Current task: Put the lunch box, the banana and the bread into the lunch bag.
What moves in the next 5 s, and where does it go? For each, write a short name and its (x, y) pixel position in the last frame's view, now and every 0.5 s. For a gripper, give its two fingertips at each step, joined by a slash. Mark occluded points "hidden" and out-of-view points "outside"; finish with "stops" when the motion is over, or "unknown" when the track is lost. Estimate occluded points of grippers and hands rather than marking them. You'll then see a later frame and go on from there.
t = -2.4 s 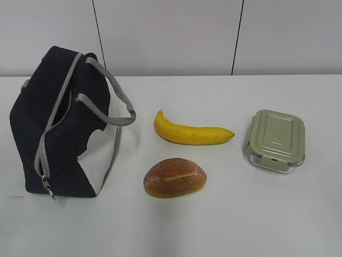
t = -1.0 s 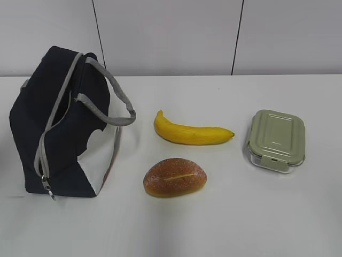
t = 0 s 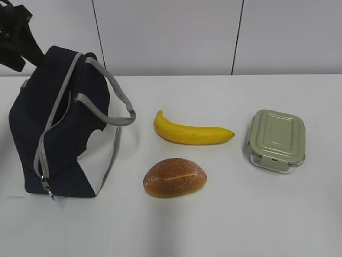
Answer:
navy lunch bag: (66, 124) (66, 124) (67, 124) (71, 122) (83, 118) (93, 115) (96, 113) stops
robot's left gripper: (24, 70)/(42, 66) (32, 73)/(49, 69) (39, 82)/(51, 78) (52, 78)/(53, 78) (69, 67)/(70, 67) (81, 65)/(82, 65) (89, 66)/(89, 66) (92, 65)/(92, 65) stops
robot's right gripper: outside outside outside outside outside outside outside outside (313, 173)/(336, 179) (322, 147)/(338, 158) (303, 139)/(319, 157)

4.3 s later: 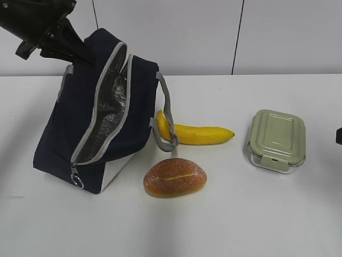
green-lidded lunch box: (276, 141) (276, 141) (276, 141) (276, 141) (276, 141) (273, 140) (269, 140) (262, 133) (239, 107) (215, 81) (185, 64)
robot's right gripper: (329, 148)/outside (309, 142)/(326, 159) (297, 137)/(311, 154) (286, 139)/(300, 155) (271, 142)/(285, 157) (272, 140)/(283, 154) (271, 141)/(281, 152) (271, 141)/(280, 152) (271, 127)/(279, 139) (248, 93)/(257, 106) (177, 53)/(190, 68)

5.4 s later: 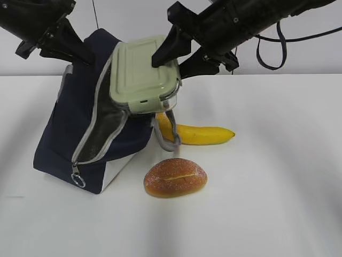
navy lunch bag: (98, 113) (103, 113) (98, 112) (95, 113) (95, 114) (94, 115) (92, 115) stops
green-lidded lunch box: (145, 76) (130, 103) (106, 109) (99, 121) (102, 130) (103, 133) (100, 133) stops
robot's left gripper: (92, 65)/(92, 65) (93, 64)/(93, 64) (95, 62)/(95, 62) (95, 62)/(95, 62) (88, 60)/(88, 60) (73, 70)/(73, 70) (60, 78)/(60, 78) (59, 68)/(59, 68) (61, 62)/(61, 62) stops
robot's right gripper: (145, 72)/(163, 83) (124, 102)/(144, 110) (91, 104)/(112, 111) (79, 110)/(103, 118) (99, 119)/(125, 122) (152, 98)/(172, 90) (192, 94)/(208, 83) (196, 127)/(206, 113) (185, 140)/(190, 125) (183, 149)/(185, 132) (183, 149)/(184, 139)

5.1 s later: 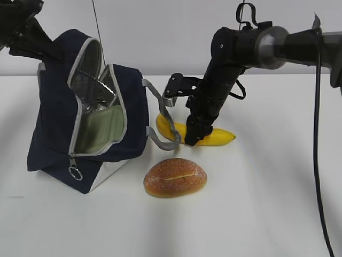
yellow banana: (194, 132) (224, 109) (219, 52) (161, 64) (126, 96) (97, 102) (88, 118) (84, 122) stops
robot's right gripper: (183, 149)/(184, 139) (211, 125)/(213, 115) (197, 66)/(205, 60) (134, 76)/(147, 71) (98, 102)/(113, 101) (70, 106)/(87, 106) (59, 99)/(87, 101) (84, 81)/(110, 72) (139, 107)/(161, 93) (186, 182)/(200, 157) (166, 172)/(181, 147)

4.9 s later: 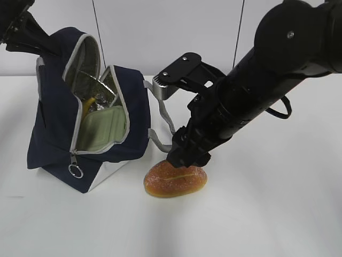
brown bread roll: (175, 178) (175, 178) (177, 179) (178, 180) (178, 172) (158, 128) (102, 78) (91, 88) (90, 102) (87, 96) (87, 96)
robot's right gripper: (168, 174)/(182, 149) (171, 198)/(180, 171) (171, 196)/(178, 169) (171, 189)/(175, 169) (183, 198)/(185, 180) (158, 138)/(168, 123) (93, 86)/(110, 82) (79, 97)/(99, 92) (77, 103)/(101, 91) (106, 92)/(129, 80) (152, 97)/(172, 96)

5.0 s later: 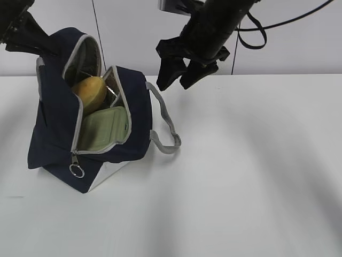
navy lunch bag: (92, 114) (92, 114) (92, 114) (104, 108) (121, 101) (137, 95) (154, 93) (161, 94) stops
green-lidded lunch box: (102, 132) (102, 132) (102, 132) (114, 128) (129, 123) (144, 117) (158, 115) hidden hidden hidden hidden
yellow banana: hidden hidden hidden hidden hidden (138, 121) (150, 121) (158, 121) (158, 122) hidden hidden
brown bread roll: (87, 96) (87, 96) (87, 96) (99, 94) (116, 92) (132, 89) (148, 88) (156, 88) stops
robot's left gripper: (58, 55)/(58, 55) (58, 55)/(58, 55) (58, 55)/(58, 55) (58, 55)/(58, 55) (59, 55)/(59, 55) (96, 50)/(96, 50) (132, 48)/(132, 48) (138, 56)/(138, 56) (140, 60)/(140, 60) (143, 62)/(143, 62) (135, 71)/(144, 61)
robot's right gripper: (153, 96)/(173, 94) (135, 107)/(153, 111) (129, 108)/(146, 113) (128, 113)/(138, 117) (131, 113)/(131, 113) (153, 75)/(153, 75) (177, 69)/(177, 69) (177, 62)/(177, 63) (177, 60)/(177, 60) (177, 57)/(178, 58) (172, 60)/(186, 64)

